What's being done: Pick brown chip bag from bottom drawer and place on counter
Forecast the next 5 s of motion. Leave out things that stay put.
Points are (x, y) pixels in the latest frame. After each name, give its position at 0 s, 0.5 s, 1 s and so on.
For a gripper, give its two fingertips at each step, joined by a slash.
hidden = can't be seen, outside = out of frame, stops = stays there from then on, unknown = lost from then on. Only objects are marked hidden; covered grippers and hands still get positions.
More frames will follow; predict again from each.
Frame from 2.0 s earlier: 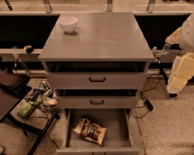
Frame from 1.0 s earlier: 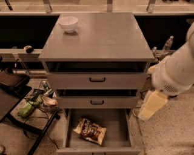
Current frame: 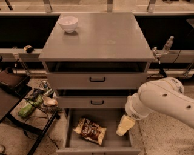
robot gripper with yellow padded fingers: (119, 134)/(129, 98) (117, 133)/(127, 99) (111, 130)/(122, 102) (106, 133)/(117, 109) (101, 136)/(113, 115) (100, 138)/(112, 118) (96, 139)/(108, 120) (93, 138)/(103, 122) (92, 136)/(101, 123) (91, 133)/(98, 125) (91, 132)/(97, 126)

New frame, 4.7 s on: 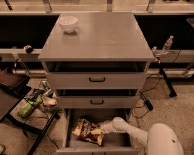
brown chip bag: (89, 131) (89, 132) (88, 132) (93, 129) (97, 128) (98, 137) (104, 132) (108, 120) (109, 114) (121, 87) (139, 53)
robot gripper with yellow padded fingers: (91, 132)/(97, 125) (91, 132)/(96, 126) (91, 131)/(94, 127) (96, 128)/(99, 125) (100, 127)/(103, 123) (101, 133)/(103, 128) (108, 128)/(110, 122) (111, 116)/(114, 111) (112, 109)/(115, 104) (125, 82)/(128, 77) (145, 47)/(147, 41)

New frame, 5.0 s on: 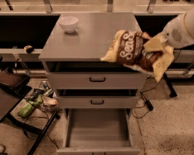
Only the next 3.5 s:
brown chip bag: (139, 53) (154, 28) (149, 22) (134, 27) (126, 29) (121, 30) (119, 30) (119, 31)
robot gripper with yellow padded fingers: (145, 47)/(147, 41) (160, 24)/(162, 18) (155, 19)/(157, 14) (140, 24)/(142, 20) (132, 27)/(134, 23) (126, 28)/(128, 24) (124, 29)/(127, 25) (120, 32)/(129, 22)

